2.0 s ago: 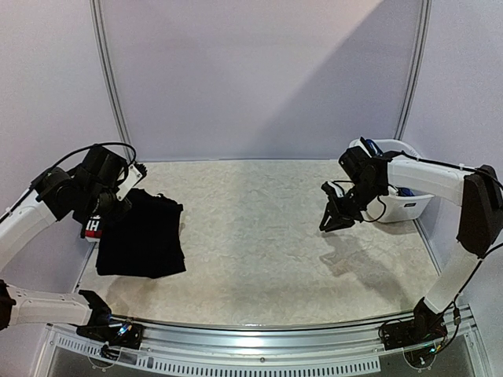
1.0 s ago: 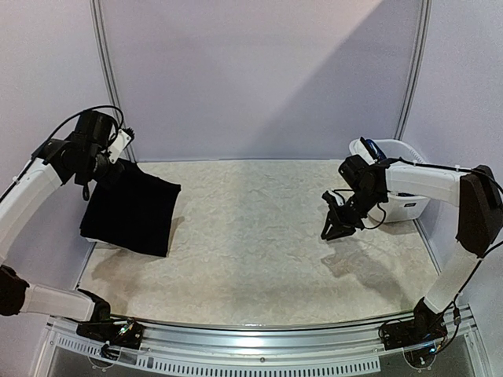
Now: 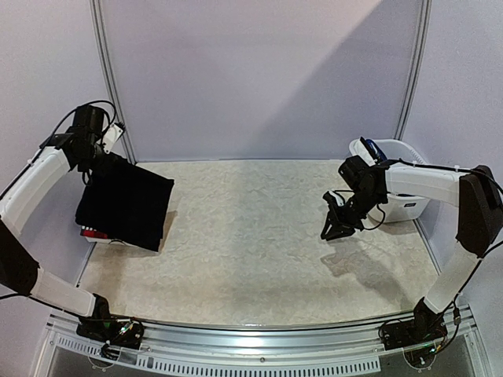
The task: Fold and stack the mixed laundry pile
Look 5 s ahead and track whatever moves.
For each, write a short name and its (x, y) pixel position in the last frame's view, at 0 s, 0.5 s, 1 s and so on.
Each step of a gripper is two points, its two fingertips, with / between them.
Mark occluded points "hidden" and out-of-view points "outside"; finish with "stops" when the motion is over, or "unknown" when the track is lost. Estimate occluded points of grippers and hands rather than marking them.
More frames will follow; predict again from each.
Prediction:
robot's left gripper: (102, 160)/(102, 161) (98, 167)/(99, 167) (96, 174)/(96, 174) (92, 178)/(94, 179) (70, 163)/(94, 175) (69, 163)/(95, 166) (83, 183)/(107, 182) (84, 184)/(112, 178) (88, 187)/(115, 177) (120, 182)/(144, 176) (165, 181)/(188, 180)
robot's right gripper: (323, 237)/(327, 238) (321, 233)/(326, 234) (318, 226)/(322, 227) (317, 225)/(321, 227) (316, 225)/(321, 226) (317, 227)/(321, 229) (323, 230)/(327, 232) (319, 204)/(335, 207) (341, 152)/(367, 163) (384, 138)/(403, 156) (386, 145)/(398, 159)

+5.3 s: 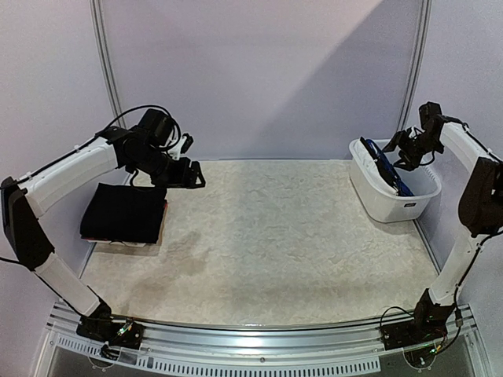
blue plaid shirt: (390, 170) (390, 170) (390, 170) (390, 170) (389, 169) (387, 169) (387, 168) (387, 168) (387, 168) (386, 167) (385, 157)
robot's left gripper: (183, 185)/(205, 185) (201, 195)/(222, 197) (208, 202)/(228, 204) (209, 212)/(229, 214) (210, 217)/(229, 219) (213, 216)/(230, 217) (215, 211)/(231, 213) (210, 211)/(226, 213) (217, 207)/(233, 209) stops
robot's right gripper: (383, 151)/(394, 164) (387, 158)/(400, 175) (389, 165)/(401, 183) (390, 162)/(400, 179) (384, 171)/(388, 176) (380, 151)/(380, 151) (389, 120)/(396, 129) (385, 151)/(398, 165) (381, 168)/(397, 182) (381, 172)/(381, 172) (384, 145)/(385, 146)

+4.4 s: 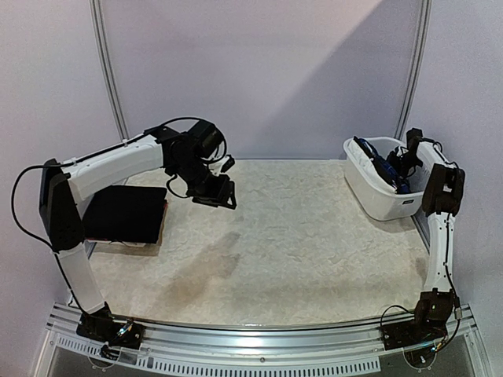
blue plaid shirt: (387, 168) (385, 162) (382, 124) (378, 85) (355, 117) (322, 141) (311, 172) (307, 211) (306, 231) stops
robot's left gripper: (219, 206)/(235, 208) (220, 207)/(236, 208) (221, 203)/(237, 205) (223, 196)/(238, 198) (213, 188)/(228, 190) (203, 188)/(218, 190) (189, 188)/(204, 191) (189, 202)/(203, 205) (194, 218)/(209, 221) (204, 230)/(220, 236) (262, 252)/(275, 264)
robot's right gripper: (381, 171)/(383, 174) (383, 154)/(383, 155) (389, 99)/(390, 99) (392, 18)/(392, 19) outside outside (308, 10)/(310, 10) (361, 156)/(362, 156) (364, 170)/(368, 170) (359, 170)/(386, 174) (370, 177)/(398, 182)

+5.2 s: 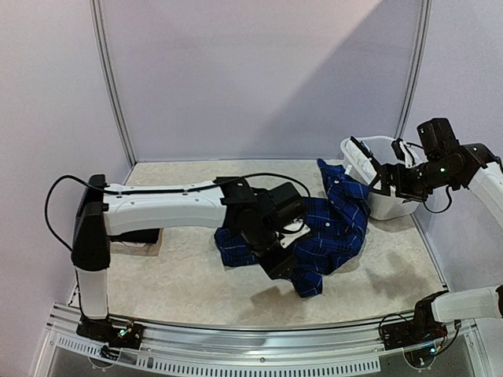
blue plaid shirt: (301, 233) (297, 235) (297, 235) (297, 235) (297, 235) (297, 235) (296, 234) (296, 234) (296, 233) (292, 231) (279, 226)
robot's left gripper: (277, 263)/(288, 277) (276, 270)/(286, 284) (217, 265)/(231, 277) (211, 269)/(224, 273) (223, 265)/(233, 268) (225, 264)/(230, 266) (225, 257)/(225, 257) (224, 251)/(224, 251) (220, 252)/(220, 252) (217, 254)/(217, 254) (207, 240)/(207, 240)
robot's right gripper: (370, 188)/(396, 193) (369, 211)/(388, 214) (329, 254)/(342, 237) (300, 272)/(314, 251) (297, 273)/(312, 252) (293, 281)/(307, 261) (292, 288)/(305, 268) (294, 294)/(307, 274) (296, 283)/(314, 267) (307, 275)/(309, 274) (317, 249)/(319, 248)

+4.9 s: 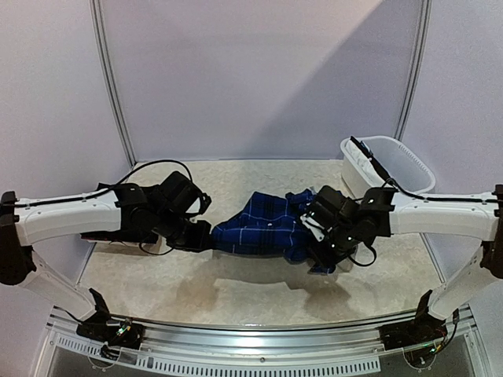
blue plaid shirt: (281, 229) (274, 217) (268, 203) (273, 182) (278, 161) (270, 171) (234, 246) (233, 242) (245, 225) (268, 194) (273, 185)
robot's left gripper: (210, 246)/(210, 246) (191, 214)/(191, 214) (169, 175)/(169, 175) (143, 115)/(143, 115) (105, 54)/(105, 54) (147, 75)/(147, 75) (169, 179)/(169, 179) (169, 175)/(169, 175) (160, 153)/(160, 153) (145, 129)/(145, 129) (131, 95)/(131, 95)
robot's right gripper: (315, 259)/(316, 258) (325, 222)/(326, 221) (340, 149)/(342, 148) (404, 57)/(406, 57) outside outside (322, 130)/(323, 129) (321, 131)/(323, 130) (355, 81)/(357, 81) (446, 23)/(448, 22) outside

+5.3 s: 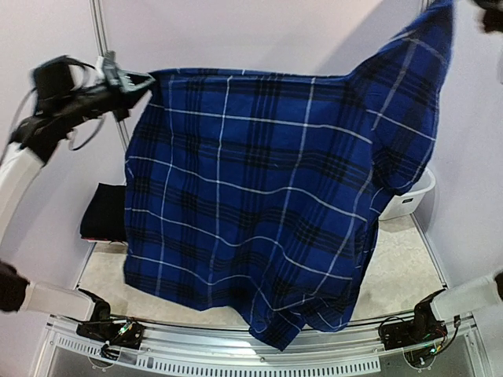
blue plaid shirt: (275, 181) (261, 221) (257, 250) (256, 254) (256, 254) (257, 253) (262, 243) (267, 235) (269, 232) stops
white laundry basket: (387, 177) (387, 177) (387, 177) (387, 177) (387, 177) (387, 177) (388, 177) (388, 178) (388, 179) (388, 186) (388, 195)
robot's left gripper: (159, 79)/(159, 79) (187, 163)/(189, 159) (180, 167)/(189, 150) (189, 177)/(204, 168) (195, 211)/(211, 208) (201, 225)/(216, 222) (205, 231)/(219, 227) (208, 234)/(221, 230) (205, 232)/(220, 231) (221, 226)/(237, 234) (250, 238)/(264, 250)
robot's right gripper: outside (314, 129)/(331, 111) (317, 113)/(342, 99) (326, 202)/(345, 201) (329, 243)/(347, 241) (329, 245)/(345, 243) (334, 224)/(348, 223) (334, 200)/(348, 199) (330, 185)/(345, 185) (330, 186)/(348, 186) (335, 185)/(354, 189)

